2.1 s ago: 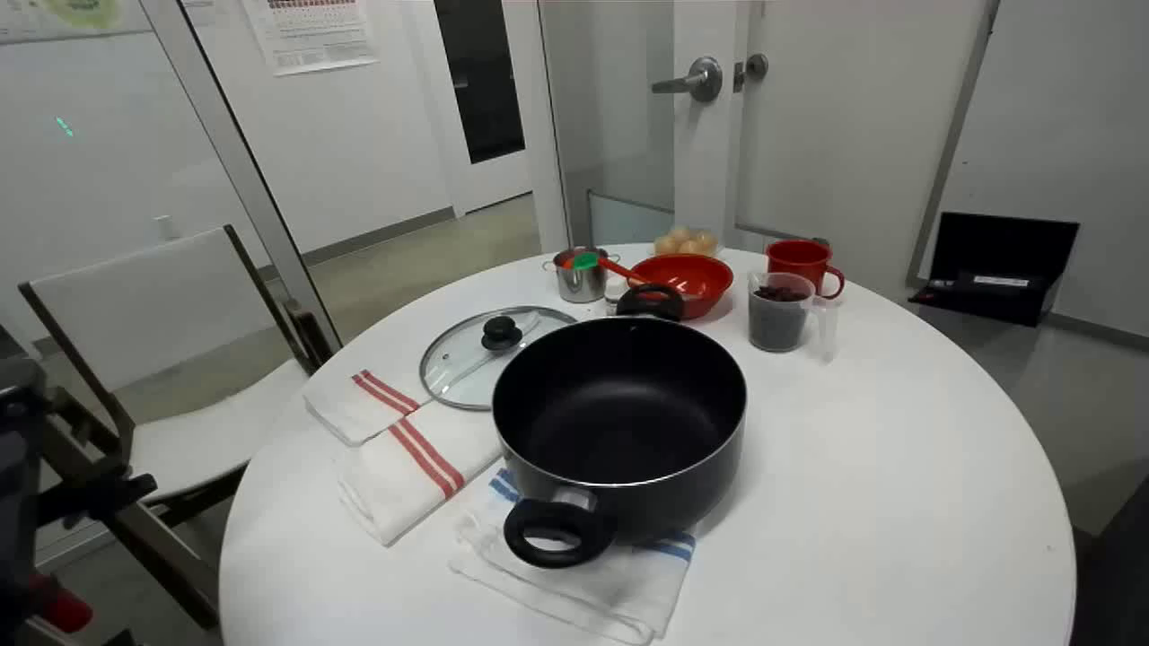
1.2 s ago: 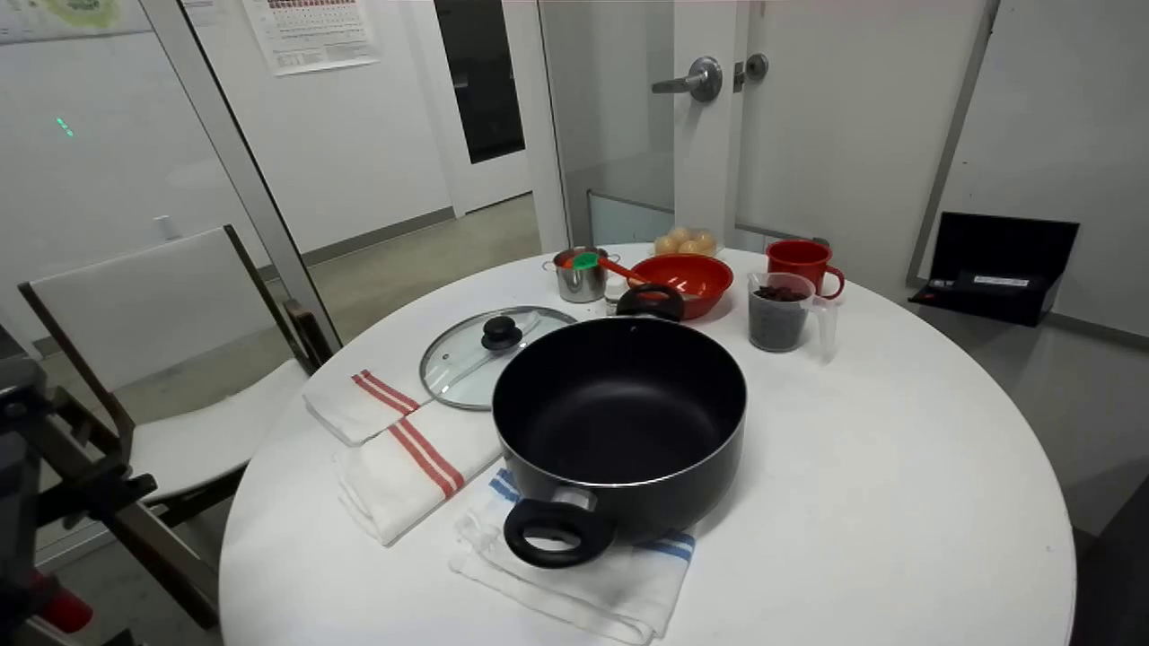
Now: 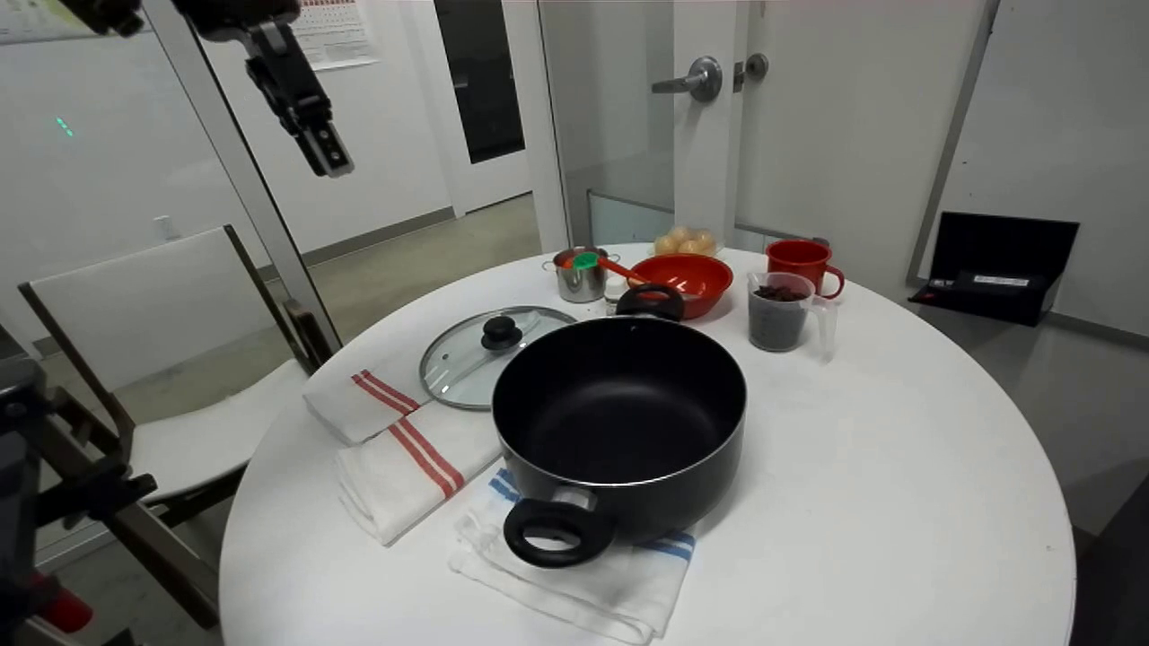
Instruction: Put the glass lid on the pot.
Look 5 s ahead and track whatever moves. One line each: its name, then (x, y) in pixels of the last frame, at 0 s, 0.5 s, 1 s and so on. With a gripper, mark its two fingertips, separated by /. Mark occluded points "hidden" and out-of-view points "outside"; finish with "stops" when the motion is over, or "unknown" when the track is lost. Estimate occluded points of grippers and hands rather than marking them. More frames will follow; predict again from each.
glass lid with black knob: (503, 357) (503, 357) (503, 357) (503, 357) (503, 357) (503, 357) (503, 351) (504, 344) (505, 332) (509, 295) (513, 258)
gripper: (347, 172)/(332, 172) (453, 252)/(431, 244) (482, 292)/(461, 278) (516, 315)/(494, 295) (516, 334)/(496, 312) (511, 344)/(492, 321) (508, 344)/(495, 329) (509, 339)/(498, 326) (504, 317)/(493, 305) (489, 275)/(478, 265) (512, 238)/(501, 228)

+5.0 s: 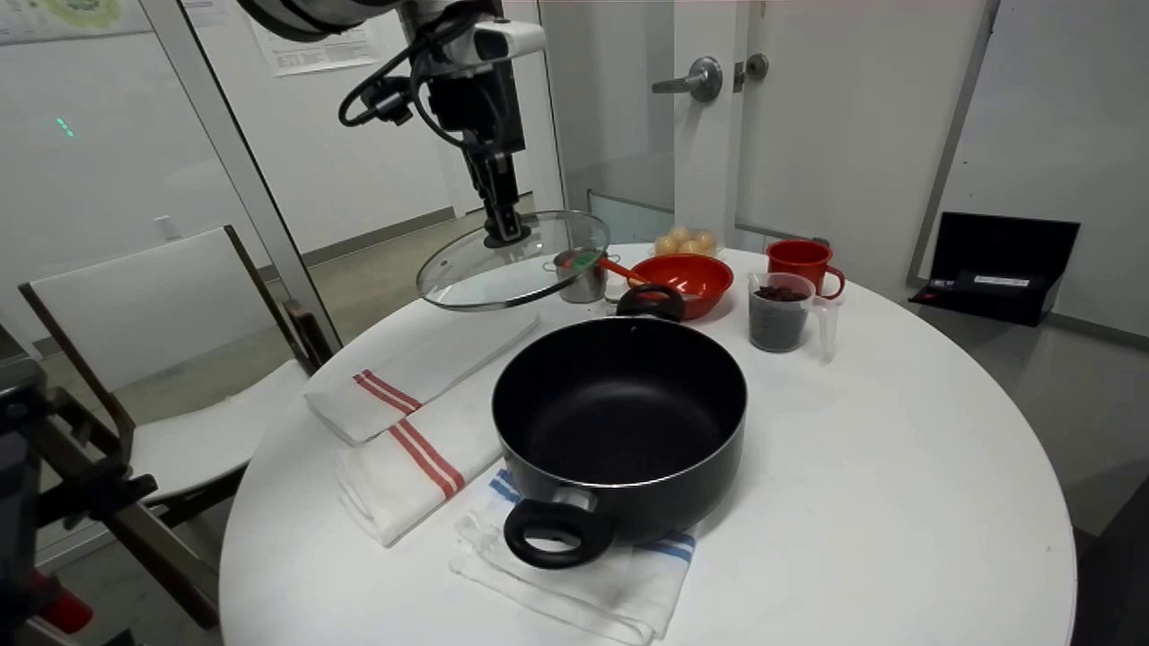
glass lid with black knob: (513, 258) (574, 283) (618, 316) (630, 347) (617, 371) (623, 382) (627, 387) (622, 386) (617, 387) stops
gripper: (512, 238)/(501, 228) (570, 246)/(560, 234) (618, 286)/(610, 268) (622, 322)/(619, 299) (606, 343)/(607, 318) (615, 358)/(616, 331) (619, 361)/(619, 335) (615, 362)/(615, 335) (601, 362)/(603, 336) (595, 359)/(599, 320) (592, 318)/(596, 271)

